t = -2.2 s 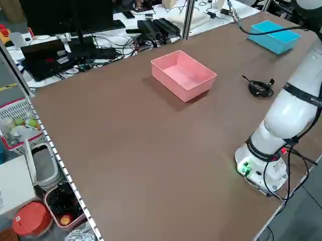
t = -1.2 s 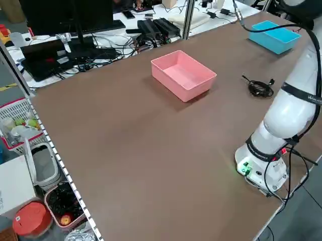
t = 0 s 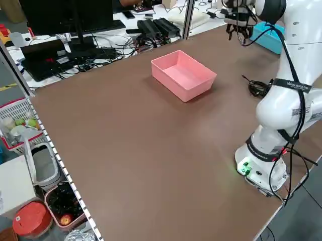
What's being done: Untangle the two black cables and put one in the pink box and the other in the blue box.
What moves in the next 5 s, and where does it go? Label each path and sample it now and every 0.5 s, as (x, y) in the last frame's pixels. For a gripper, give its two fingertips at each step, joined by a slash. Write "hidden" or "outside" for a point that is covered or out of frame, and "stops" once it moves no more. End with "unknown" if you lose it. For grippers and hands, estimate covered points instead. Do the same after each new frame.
thick black coiled cable: (259, 88) (259, 88) (259, 88) (259, 88) (259, 88) (258, 88) (250, 76) (240, 62) (237, 49) (244, 41) (248, 39)
thin black cable: (262, 88) (262, 88) (262, 88) (262, 88) (261, 88) (261, 88) (252, 77) (242, 62) (238, 48) (245, 40) (249, 38)
left gripper: (229, 40)/(245, 43) (237, 56)/(252, 60) (243, 70)/(258, 75) (244, 76)/(257, 81) (246, 80)/(255, 83) (249, 83)/(253, 85) (241, 71)/(244, 73) (230, 56)/(233, 57) (227, 41)/(230, 42) (234, 33)/(237, 33) (238, 31)/(241, 32)

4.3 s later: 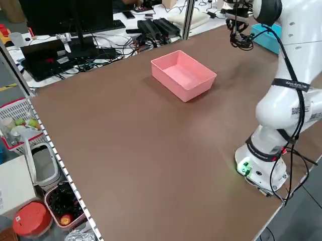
thick black coiled cable: (242, 42) (246, 40) (250, 38) (254, 36) (254, 35) (254, 35) (253, 35) (239, 39) (222, 43) (206, 48) (194, 59)
thin black cable: (243, 41) (248, 39) (252, 36) (256, 34) (256, 34) (257, 34) (257, 34) hidden hidden hidden hidden
left gripper: (232, 33)/(235, 34) (237, 32)/(240, 32) (241, 30)/(244, 31) (245, 29)/(248, 29) (245, 29)/(248, 29) (245, 29)/(248, 29) (243, 28)/(246, 29) (230, 32)/(233, 32) (213, 36)/(216, 36) (197, 40)/(200, 39) (187, 50)/(190, 49)

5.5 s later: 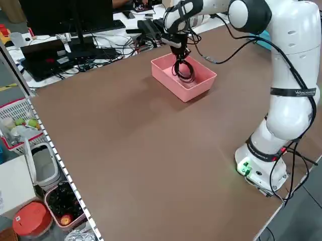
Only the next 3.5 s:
thick black coiled cable: (183, 71) (178, 75) (177, 77) stops
thin black cable: hidden hidden (280, 31) (277, 33) (273, 35) (270, 37) stops
left gripper: (179, 61)/(182, 60) (185, 49)/(189, 44) (189, 33)/(194, 27) (194, 19)/(198, 13) outside outside outside outside
right gripper: outside outside (277, 23)/(279, 24) (274, 26)/(277, 27) (271, 25)/(277, 25) (269, 21)/(279, 20) outside outside

